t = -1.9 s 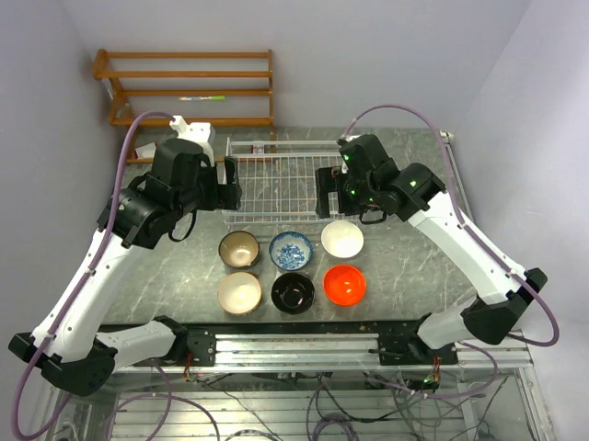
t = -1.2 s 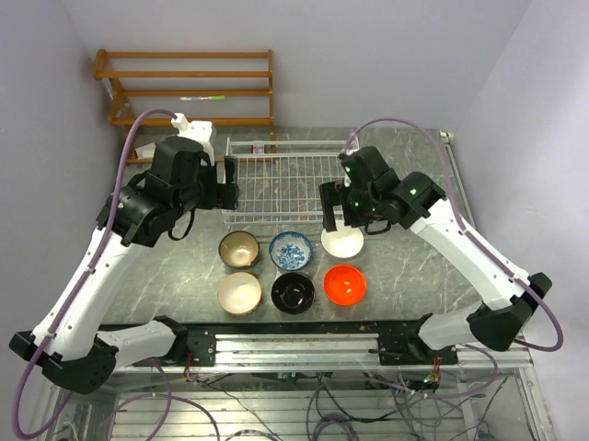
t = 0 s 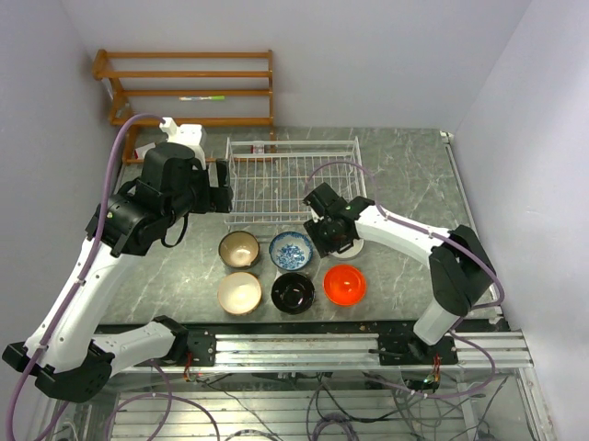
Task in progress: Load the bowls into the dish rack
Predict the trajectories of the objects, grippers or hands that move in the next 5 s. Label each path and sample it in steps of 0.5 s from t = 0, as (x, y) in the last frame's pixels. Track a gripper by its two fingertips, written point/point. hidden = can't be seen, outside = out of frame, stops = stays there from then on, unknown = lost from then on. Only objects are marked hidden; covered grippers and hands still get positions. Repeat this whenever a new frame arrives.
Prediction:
white bowl: (342, 240) (347, 239) (346, 225) (296, 182) (255, 173) (246, 182) (249, 188) (256, 188) (262, 188) (256, 193) (252, 195)
robot's left gripper: (192, 190)/(230, 193) (189, 189)/(227, 192) (188, 189)/(226, 192) (185, 180)/(225, 180) (176, 179)/(217, 178) stops
robot's right gripper: (322, 254)/(334, 247) (326, 252)/(332, 249) (330, 243)/(331, 243) (277, 174)/(278, 174) (246, 169)/(246, 170) (244, 174)/(245, 175) (250, 179)/(250, 180) (258, 181)/(259, 184) (267, 180)/(269, 185) (281, 177)/(284, 183) (277, 165)/(284, 170)

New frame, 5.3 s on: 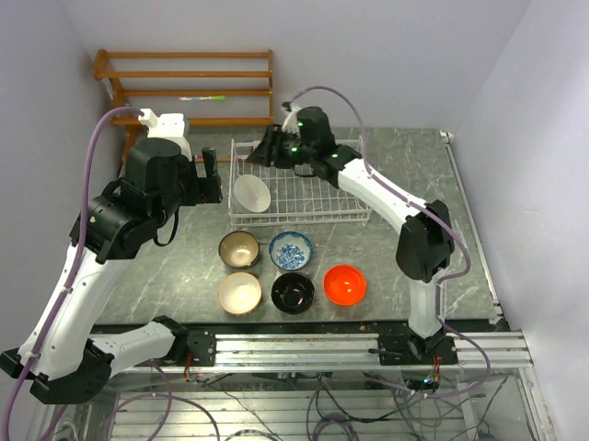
white bowl: (251, 195) (251, 195) (251, 195) (259, 190) (267, 174) (246, 179) (253, 183) (265, 182) (268, 182) (273, 181) (277, 182)
robot's right gripper: (247, 161)/(259, 163) (245, 216)/(257, 208) (240, 209)/(251, 201) (240, 204)/(242, 203) (262, 168)/(263, 168) (247, 171)/(247, 173) (253, 177)/(253, 178) (271, 172)/(271, 175) (275, 172)/(277, 177) (282, 171)/(287, 177) (288, 174)/(295, 180)

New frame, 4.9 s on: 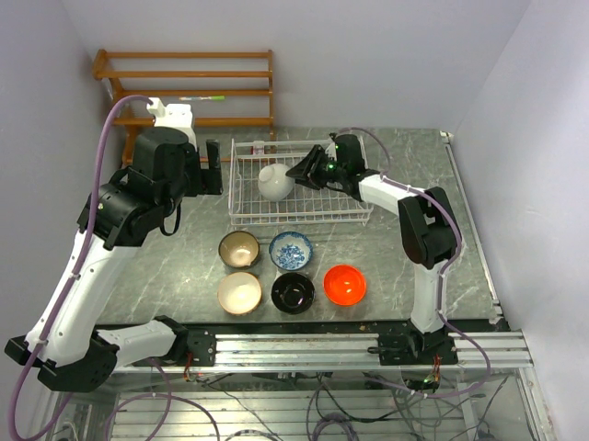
white bowl: (276, 182) (288, 186) (292, 186) (293, 186) (304, 177) (309, 173) (315, 171) hidden (343, 165) hidden (344, 165)
robot's right gripper: (288, 174)/(294, 180) (292, 169)/(300, 175) (274, 155)/(285, 157) (262, 188)/(274, 188) (285, 188)/(298, 187) (294, 166)/(307, 166) (274, 168)/(287, 167) (302, 169)/(315, 170) (312, 165)/(326, 166) (307, 174)/(323, 172) (321, 276)/(338, 268)

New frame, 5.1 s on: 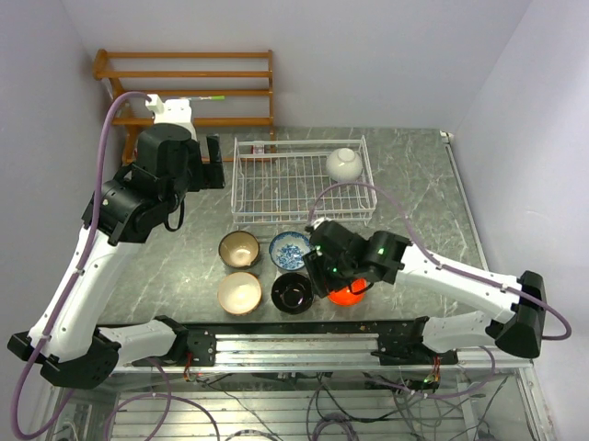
orange bowl: (344, 285) (344, 285) (344, 285) (344, 285) (345, 285) (341, 270) (325, 234) (285, 181) (262, 186) (267, 193) (273, 194)
robot's left gripper: (176, 166)/(218, 166) (158, 174)/(201, 171) (147, 179)/(191, 174) (149, 183)/(192, 179) (149, 184)/(192, 179) (156, 181)/(198, 177) (153, 181)/(196, 176) (147, 178)/(190, 173) (146, 175)/(190, 171) (148, 174)/(192, 170) (151, 173)/(194, 170)
robot's right gripper: (314, 290)/(331, 281) (293, 307)/(308, 295) (315, 304)/(332, 295) (326, 302)/(343, 294) (328, 295)/(340, 290) (332, 295)/(335, 293) (305, 232)/(307, 231) (276, 175)/(277, 176) (259, 177)/(260, 178) (271, 182)/(271, 184) (283, 183)/(285, 186)

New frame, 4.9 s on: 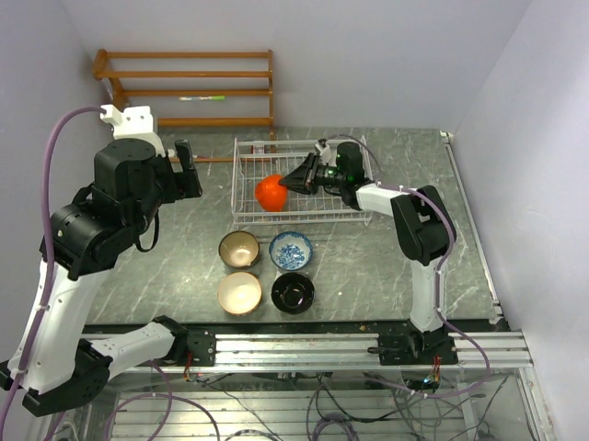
orange bowl: (271, 193) (279, 199) (286, 202) (288, 203) (290, 203) (309, 203) (350, 201) stops
robot's right gripper: (280, 183)/(281, 185) (289, 187)/(293, 192) (295, 182)/(304, 188) (285, 167)/(300, 167) (276, 199)/(295, 192) (296, 201)/(316, 194) (335, 200)/(355, 196) (329, 194)/(354, 189) (285, 209)/(309, 198) (265, 254)/(285, 241) (272, 272)/(285, 262)

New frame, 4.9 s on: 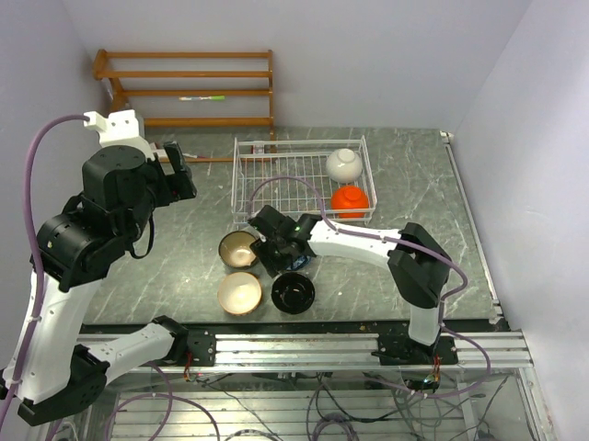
blue and white floral bowl: (291, 251) (293, 251) (271, 231) (265, 191) (260, 178) (259, 183) (264, 182) (272, 180) (278, 181) (297, 186) (299, 186)
robot's right gripper: (270, 273)/(284, 262) (277, 266)/(280, 263) (263, 253)/(264, 252) (263, 184)/(264, 183) (260, 171)/(261, 171) (260, 173)/(261, 174) (268, 174)/(269, 175) (281, 177)/(284, 180) (289, 180)/(294, 185) (294, 181)/(300, 185) (301, 172)/(310, 174)

